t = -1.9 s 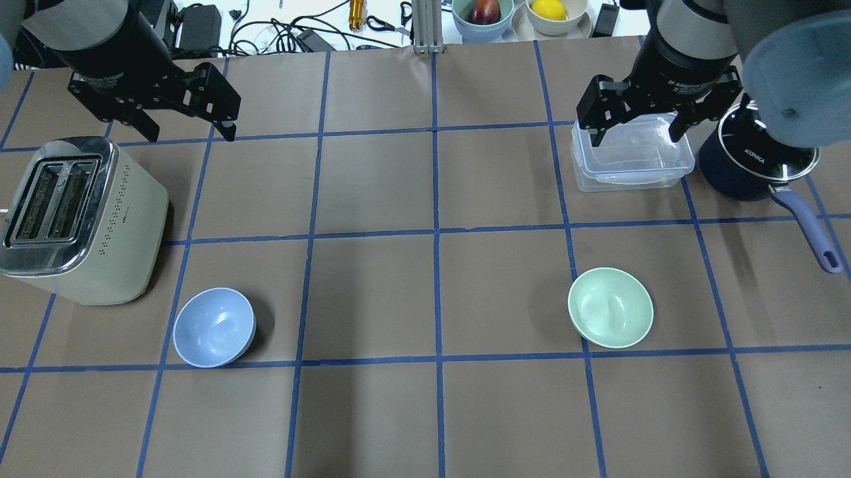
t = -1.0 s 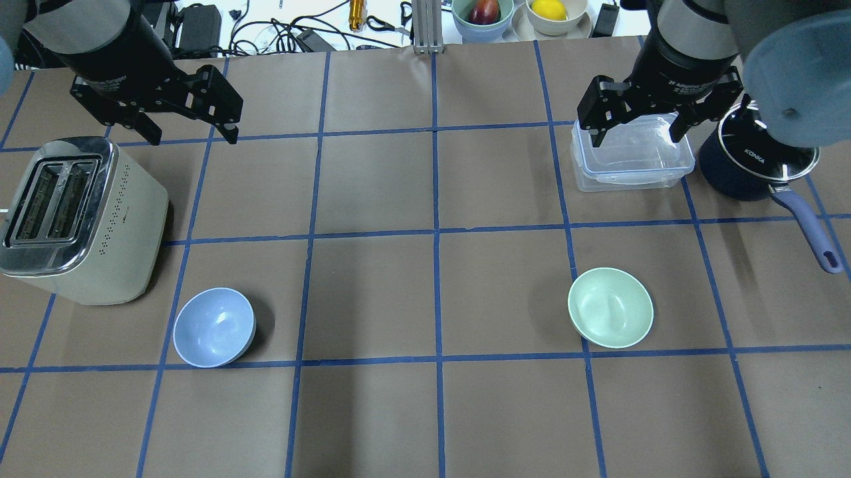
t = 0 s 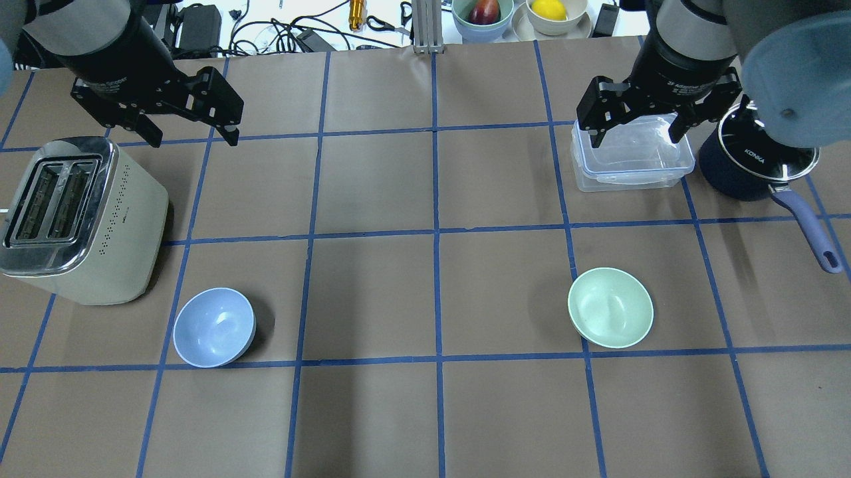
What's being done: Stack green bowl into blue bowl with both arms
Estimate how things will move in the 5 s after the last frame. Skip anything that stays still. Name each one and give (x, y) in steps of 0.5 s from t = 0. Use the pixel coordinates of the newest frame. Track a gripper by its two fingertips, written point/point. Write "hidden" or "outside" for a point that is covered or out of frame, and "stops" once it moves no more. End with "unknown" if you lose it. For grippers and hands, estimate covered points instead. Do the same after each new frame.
blue bowl: (214, 327) (214, 327) (214, 327) (214, 327) (215, 327) (220, 323) (236, 295) (284, 254) (372, 219) (430, 204) (430, 214)
robot's left gripper: (162, 141)/(233, 140) (170, 168)/(240, 167) (218, 271)/(275, 269) (229, 330)/(280, 327) (236, 333)/(284, 330) (260, 328)/(276, 328) (258, 301)/(261, 301) (318, 248)/(320, 247) (413, 208)/(415, 208) (468, 197)/(470, 197) (464, 204)/(466, 204)

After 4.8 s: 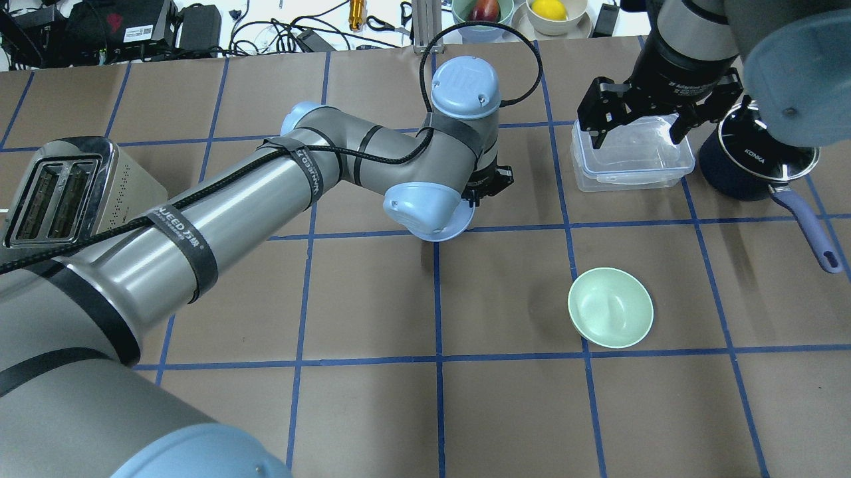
blue bowl: (436, 207) (422, 221) stops
green bowl: (610, 307) (610, 307) (610, 307) (610, 307) (610, 307) (611, 310) (611, 314) (603, 297) (555, 225) (460, 188) (417, 205)
robot's left gripper: (470, 201)/(473, 200) (453, 221)/(456, 221) (446, 207)/(471, 205) (389, 171)/(441, 169) (239, 138)/(300, 141) (174, 146)/(242, 150) (186, 153)/(252, 156) stops
robot's right gripper: (598, 142)/(670, 138) (598, 143)/(670, 139) (599, 143)/(671, 139) (602, 150)/(673, 145) (609, 213)/(669, 207) (627, 298)/(678, 297) (627, 324)/(660, 324) (638, 301)/(642, 302) (603, 232)/(606, 232) (493, 200)/(496, 200) (446, 214)/(449, 215)

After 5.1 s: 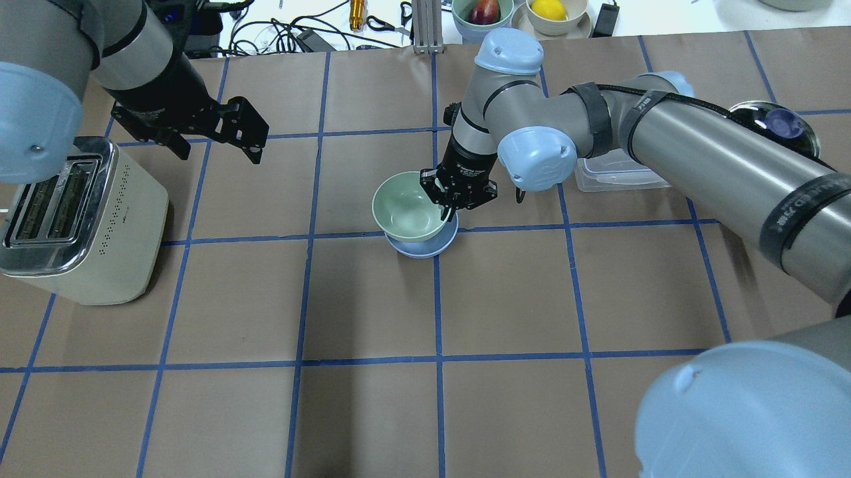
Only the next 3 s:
robot's right gripper: (447, 215)/(450, 215) (447, 214)/(456, 216) (456, 180)/(499, 185) (516, 129)/(580, 126) (581, 115)/(649, 109) (590, 117)/(660, 111) (590, 118)/(660, 112)

